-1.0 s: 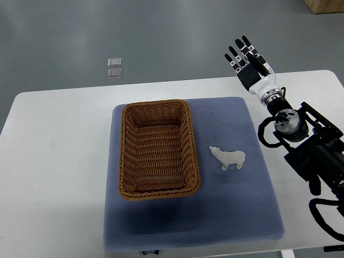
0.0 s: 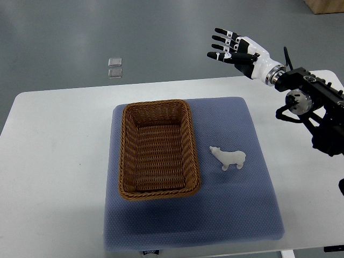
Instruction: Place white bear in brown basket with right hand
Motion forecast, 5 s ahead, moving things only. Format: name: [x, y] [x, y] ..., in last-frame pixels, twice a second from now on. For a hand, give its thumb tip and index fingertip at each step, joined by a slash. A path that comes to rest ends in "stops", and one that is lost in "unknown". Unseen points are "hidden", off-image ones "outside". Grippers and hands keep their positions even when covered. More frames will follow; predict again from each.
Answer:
white bear: [228, 158] [228, 158] [228, 158] [228, 158] [228, 158] [230, 142] [234, 100] [239, 58] [158, 73] [134, 123] [141, 138]
black and white robot hand: [225, 57]/[208, 54] [227, 96]/[207, 81] [228, 136]/[207, 108] [230, 152]/[211, 124] [232, 162]/[216, 137] [235, 151]/[221, 128] [239, 108]/[228, 88] [243, 65]/[235, 47] [163, 80]/[155, 63] [141, 130]/[132, 112] [147, 143]/[138, 128]

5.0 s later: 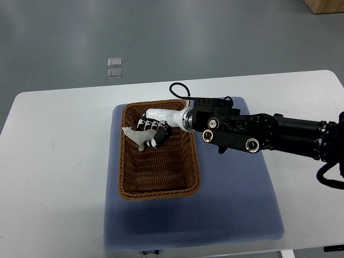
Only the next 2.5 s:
black and white robot hand: [147, 144]/[138, 128] [151, 147]/[142, 126] [163, 131]/[146, 103] [181, 53]/[165, 54] [241, 37]/[231, 23] [256, 52]/[247, 34]

